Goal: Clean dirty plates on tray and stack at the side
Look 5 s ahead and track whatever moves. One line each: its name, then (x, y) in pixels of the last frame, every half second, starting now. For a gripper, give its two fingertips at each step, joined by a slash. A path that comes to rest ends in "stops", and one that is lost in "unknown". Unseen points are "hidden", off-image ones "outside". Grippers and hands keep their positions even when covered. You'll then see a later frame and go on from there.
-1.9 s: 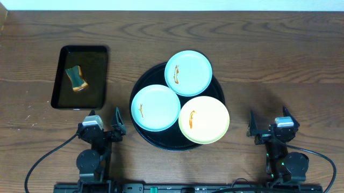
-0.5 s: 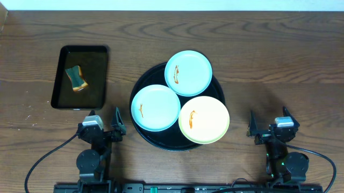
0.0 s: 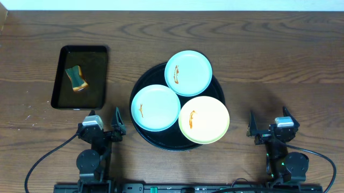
robot's left gripper: (97, 106)/(120, 106) (97, 106)/(120, 106) (113, 106)/(130, 107) (108, 99)/(127, 104) (85, 76)/(109, 70) (80, 67)/(104, 60) (58, 46)/(83, 35) (68, 71)/(90, 61) (70, 71)/(88, 64) (75, 75)/(89, 69) (83, 76)/(85, 75)

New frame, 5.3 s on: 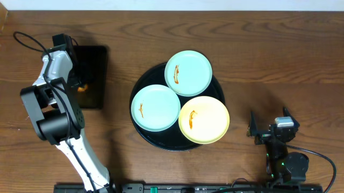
green and orange sponge: (77, 79) (79, 78) (79, 78) (80, 79) (80, 79) (80, 80) (80, 80) (81, 81) (83, 82) (72, 70) (65, 61)
robot's left gripper: (83, 76)/(85, 75) (74, 68)/(89, 62) (80, 63)/(81, 63) (73, 72)/(89, 65) (76, 75)/(88, 70) (82, 77)/(87, 75) (81, 75)/(86, 73) (76, 71)/(89, 66) (84, 72)/(85, 72) (69, 54)/(70, 54) (60, 45)/(61, 45)

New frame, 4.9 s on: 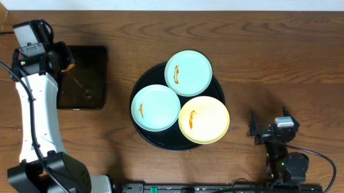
green and orange sponge: (63, 60) (72, 65) (70, 51) (63, 33) (61, 31) stops
robot's left gripper: (59, 44)/(60, 44) (79, 64)/(80, 63) (64, 31)/(65, 30) (60, 19)/(61, 19) (57, 16)/(58, 15) stops

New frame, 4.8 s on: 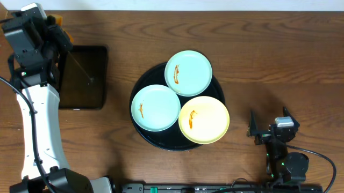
green and orange sponge: (60, 31) (60, 31) (60, 31) (59, 32) (73, 49) (70, 42) (78, 60) (71, 55) (54, 40) (65, 53) (67, 55)
robot's left gripper: (55, 17)/(57, 16) (55, 17)/(57, 16) (55, 17)/(57, 16) (55, 18)/(56, 18) (73, 39)/(74, 39) (59, 20)/(60, 19) (67, 38)/(68, 37) (77, 58)/(78, 58) (51, 30)/(53, 29) (54, 33)/(55, 32) (71, 61)/(72, 60)

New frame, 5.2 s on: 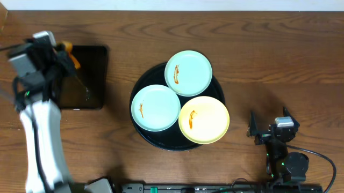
green and orange sponge: (68, 56) (105, 69) (147, 94) (156, 103) stops
robot's left gripper: (65, 44)/(66, 44) (109, 67)/(110, 67) (153, 87)/(154, 87) (166, 97)/(167, 97) (163, 95)/(164, 95) (163, 95)/(164, 94) stops
robot's right gripper: (253, 111)/(283, 108) (253, 111)/(283, 108) (253, 111)/(283, 108) (253, 111)/(283, 108) (253, 110)/(284, 107) (257, 122)/(295, 107) (240, 78)/(267, 52) (196, 83)/(209, 61) (185, 75)/(192, 69) (181, 85)/(194, 82) (177, 96)/(185, 94)

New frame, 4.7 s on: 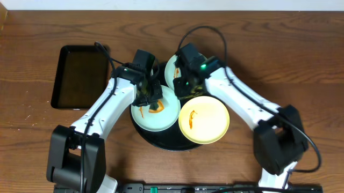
green and orange sponge: (155, 102) (155, 102) (148, 101) (147, 102) (149, 104) (152, 108) (156, 110) (152, 111) (144, 111) (145, 107) (148, 103)
robot's left gripper: (161, 93)/(162, 93) (161, 93)/(162, 92) (154, 91)/(155, 91) (152, 93)/(153, 93) (152, 94)/(153, 93) (157, 102)/(158, 102) (161, 103)/(162, 102) (160, 103)/(161, 102) (147, 103)/(148, 103) (141, 101)/(142, 101) (151, 94)/(152, 94)
robot's right gripper: (176, 93)/(188, 90) (178, 99)/(185, 98) (174, 100)/(182, 99) (176, 103)/(181, 102) (178, 103)/(178, 103) stops

